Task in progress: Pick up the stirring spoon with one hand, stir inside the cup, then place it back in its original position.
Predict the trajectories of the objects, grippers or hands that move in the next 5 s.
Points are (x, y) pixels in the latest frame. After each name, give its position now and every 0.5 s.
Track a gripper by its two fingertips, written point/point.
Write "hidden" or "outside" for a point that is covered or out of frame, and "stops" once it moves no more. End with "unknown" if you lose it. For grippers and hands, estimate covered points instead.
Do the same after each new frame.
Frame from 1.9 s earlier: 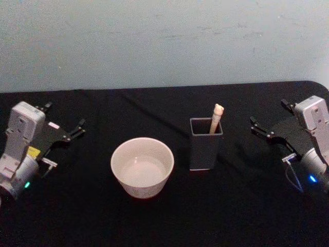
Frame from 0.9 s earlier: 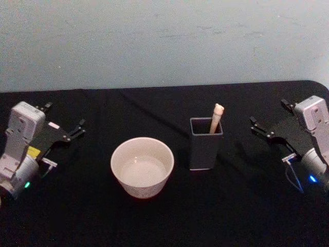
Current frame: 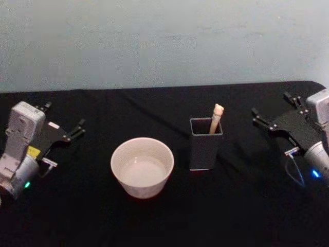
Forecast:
robot's right gripper: (256, 111)/(286, 96) (244, 113)/(272, 97) (221, 123)/(245, 105) (211, 118)/(234, 101) (208, 116)/(230, 101) (207, 117)/(228, 102) (207, 118)/(228, 103) (207, 117)/(227, 104) (212, 114)/(223, 106) (216, 112)/(221, 109) (216, 112)/(221, 109)

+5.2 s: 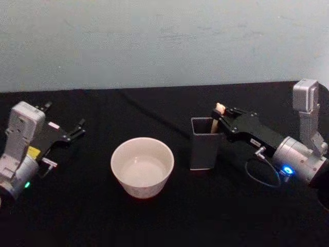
metal spoon with cream handle: (211, 134) (214, 123) (216, 104) (211, 88) (187, 96) (167, 106) (156, 125) (146, 144) (135, 151) (128, 145) (135, 135)
robot's right gripper: (216, 112)/(221, 108) (220, 102)/(225, 99) (227, 79)/(232, 76) (223, 58)/(228, 55) (196, 65)/(201, 61) (167, 83)/(171, 77) (149, 104)/(153, 98) (139, 125)/(143, 118) (126, 135)/(129, 128) (118, 126)/(121, 118) (127, 113)/(131, 107)

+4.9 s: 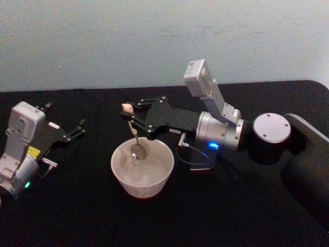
metal spoon with cream handle: (134, 132) (142, 144) (138, 153) (138, 154) (145, 150) (150, 147) (147, 144) (143, 141) (143, 148) (144, 159) (132, 156)
robot's right gripper: (125, 113)/(129, 106) (134, 124)/(137, 117) (131, 138)/(133, 131) (121, 126)/(124, 119) (137, 117)/(140, 110) (141, 135)/(144, 128) (125, 141)/(128, 133) (126, 127)/(129, 120) (142, 126)/(145, 119) (134, 147)/(136, 139) (121, 141)/(124, 133)

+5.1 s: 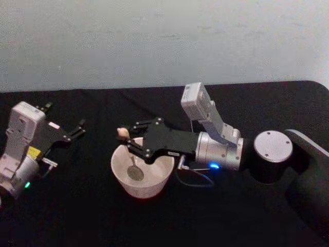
metal spoon with cream handle: (130, 155) (142, 142) (144, 141) (143, 143) (151, 122) (170, 93) (189, 85) (205, 86) (213, 93) (213, 102) (210, 112)
robot's right gripper: (120, 137)/(123, 130) (134, 120)/(138, 114) (138, 134)/(141, 127) (135, 127)/(138, 121) (149, 99)/(153, 94) (175, 65)/(180, 60) (196, 58)/(202, 54) (215, 61)/(220, 57) (221, 69)/(227, 64) (216, 78)/(221, 74) (211, 90)/(216, 86)

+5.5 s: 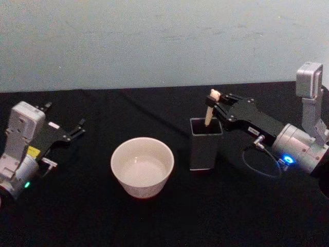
metal spoon with cream handle: (207, 122) (209, 125) (211, 128) (211, 128) (210, 130) (209, 136) stops
robot's right gripper: (210, 99)/(215, 95) (214, 101)/(219, 97) (216, 105)/(221, 102) (216, 105)/(221, 102) (215, 105)/(221, 101) (209, 108)/(225, 98) (216, 92)/(242, 78) (255, 89)/(286, 78) (258, 105)/(289, 95) stops

